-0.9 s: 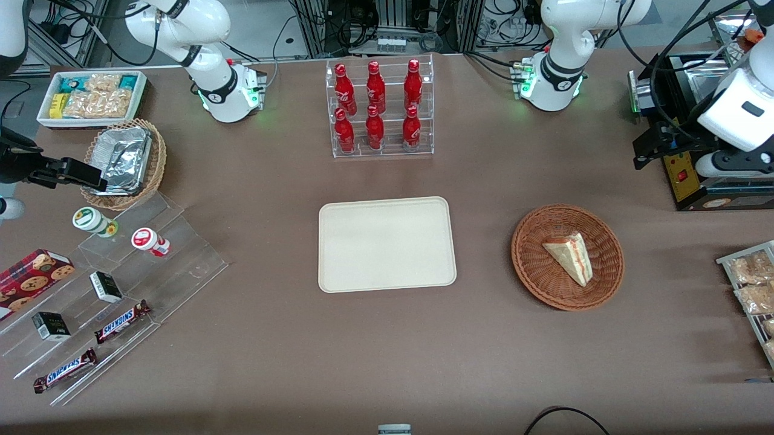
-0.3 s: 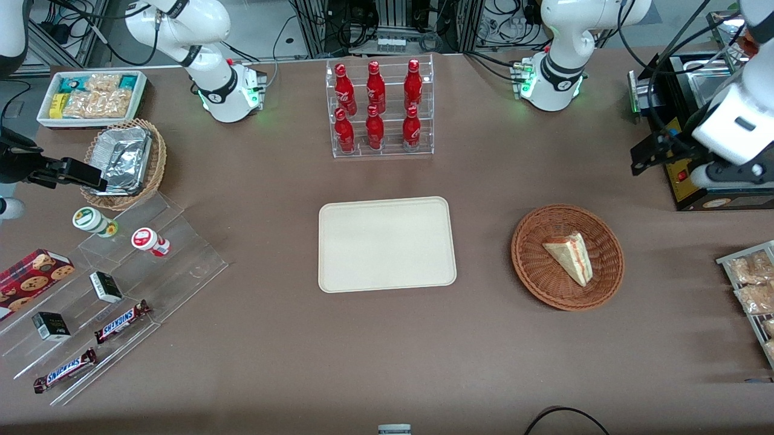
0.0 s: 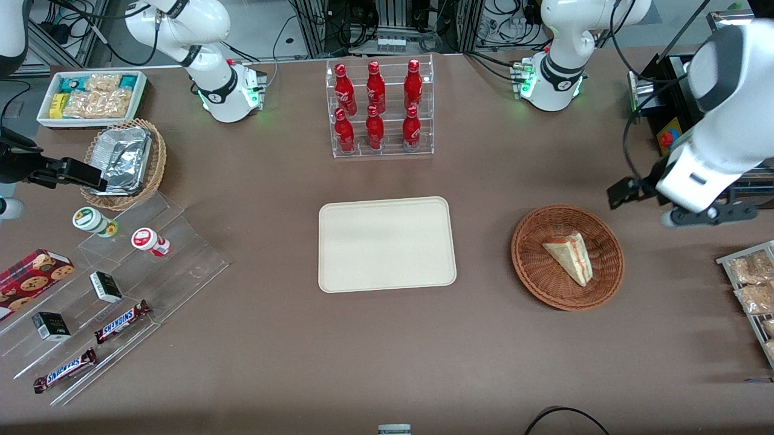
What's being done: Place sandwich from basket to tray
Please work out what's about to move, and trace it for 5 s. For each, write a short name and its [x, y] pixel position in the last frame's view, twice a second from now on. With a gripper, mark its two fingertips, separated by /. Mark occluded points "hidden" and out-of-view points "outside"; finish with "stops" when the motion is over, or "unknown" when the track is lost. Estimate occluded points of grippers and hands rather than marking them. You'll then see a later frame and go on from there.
triangular sandwich: [571, 257] [571, 257] [571, 257] [569, 255] [567, 253] [542, 247] [476, 237] [419, 233] [380, 231] stops
gripper: [613, 205]/[657, 201] [577, 233]/[609, 220] [567, 244]/[594, 228] [561, 250]/[582, 236] [565, 249]/[572, 244] [551, 229]/[557, 227] [462, 208]/[468, 207] [388, 200]/[394, 199] [377, 209]/[382, 209] [380, 212]/[385, 212] [370, 216]/[391, 214]

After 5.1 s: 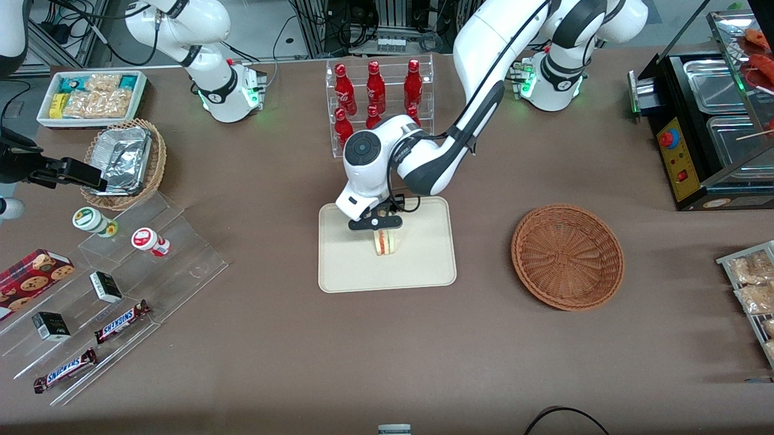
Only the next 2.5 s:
gripper: [366, 217]/[391, 215] [379, 208]/[416, 201] [450, 182]/[494, 174] [550, 153]/[601, 150] [635, 150]/[689, 151] [655, 166]/[710, 167]

